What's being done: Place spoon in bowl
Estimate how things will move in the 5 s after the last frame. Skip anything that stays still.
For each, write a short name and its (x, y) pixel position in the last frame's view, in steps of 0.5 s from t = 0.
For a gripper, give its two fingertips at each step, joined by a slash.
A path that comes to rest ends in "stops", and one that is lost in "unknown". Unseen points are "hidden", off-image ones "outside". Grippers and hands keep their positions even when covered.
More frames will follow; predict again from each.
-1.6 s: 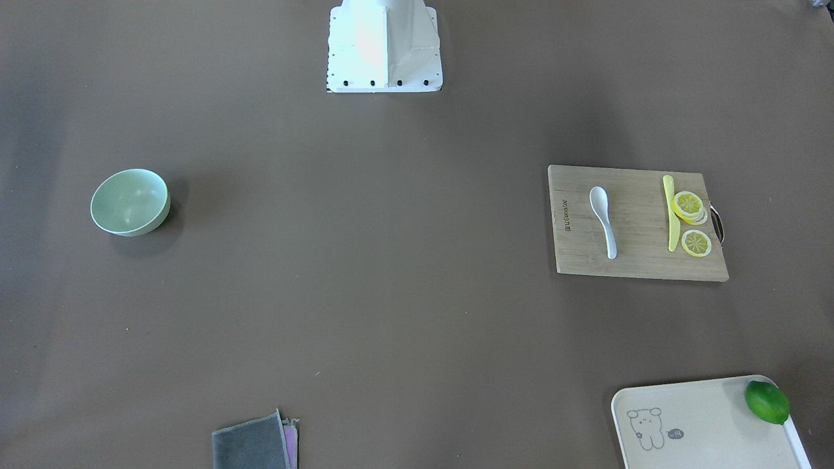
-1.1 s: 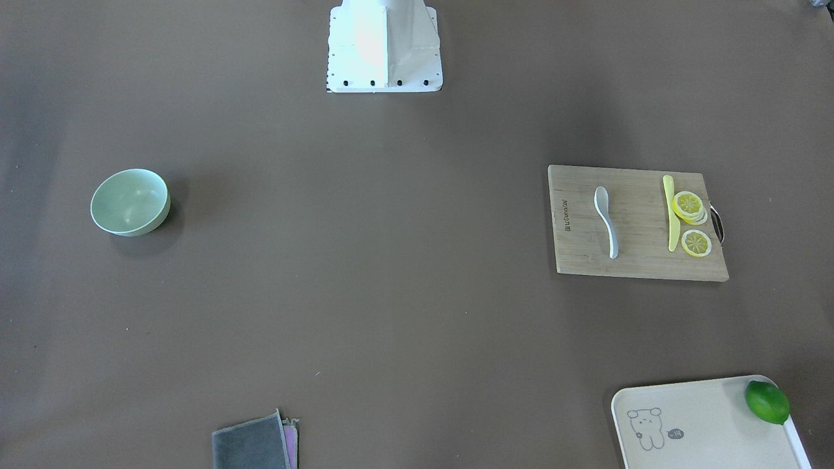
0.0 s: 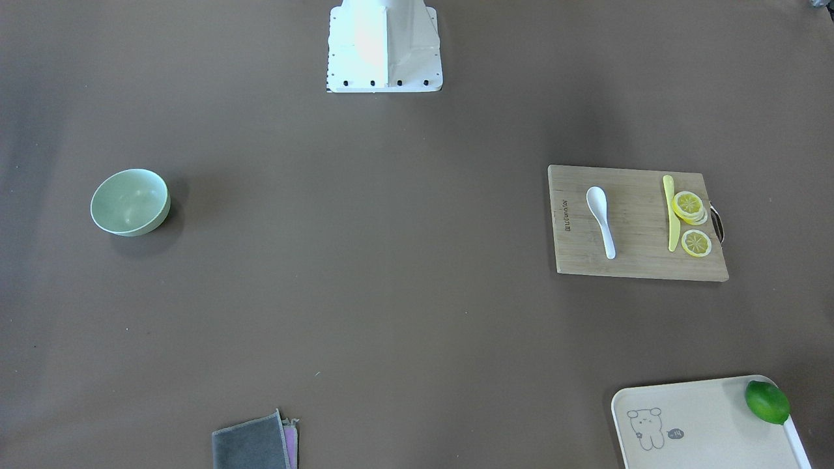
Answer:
pale green bowl: (130, 202) (130, 202) (130, 202) (130, 202) (130, 202) (130, 202) (130, 202) (130, 202) (138, 202) (152, 201) (203, 197)
robot's left gripper: outside outside outside outside outside outside/(827, 162) (823, 173)/(775, 167) (806, 175)/(759, 169) (787, 181)/(741, 176) (738, 197)/(693, 196) (678, 213)/(637, 213)
robot's right gripper: outside outside outside outside outside outside (29, 206)/outside (81, 207)/(39, 222) (107, 206)/(69, 220) (107, 211)/(102, 213) (172, 216)/(170, 216)

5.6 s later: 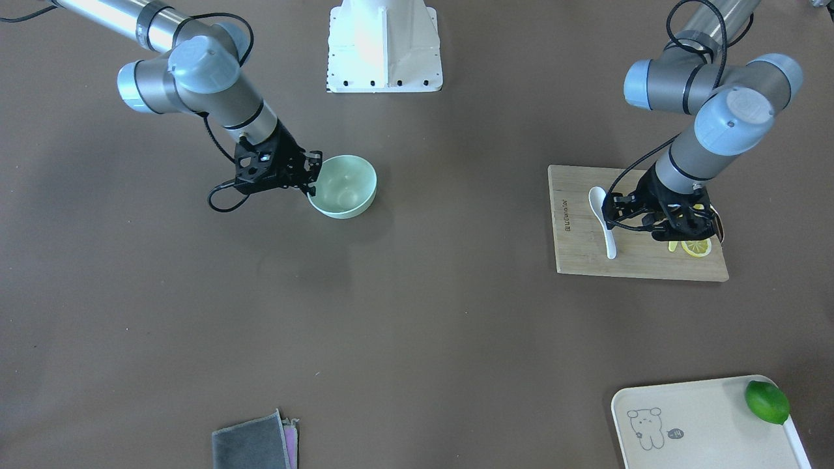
pale green bowl: (341, 186) (383, 169) (391, 167) stops
white spoon: (603, 219) (603, 219) (597, 220) (567, 213) (470, 184) (413, 167) (399, 184) stops
robot's left gripper: (642, 226)/(607, 227) (624, 228)/(593, 229) (612, 233)/(593, 233) (577, 233)/(570, 233) (477, 202)/(469, 202) (407, 171)/(399, 171) (440, 179)/(396, 178) (586, 212)/(539, 204) (793, 200)/(741, 190) outside/(828, 169) outside
robot's right gripper: (313, 194)/(311, 195) (355, 175)/(354, 175) (367, 171)/(361, 172) (370, 170)/(334, 177) (313, 183)/(268, 192) (285, 190)/(239, 199) (263, 190)/(217, 199) (146, 206)/(94, 216) (10, 200)/outside outside outside

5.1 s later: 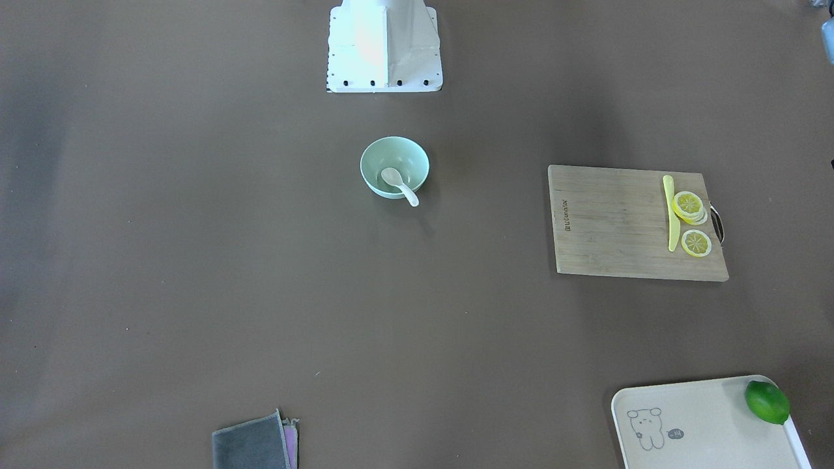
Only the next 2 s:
robot's left gripper: outside outside/(826, 162) outside/(812, 151) outside/(812, 142) outside/(813, 143)

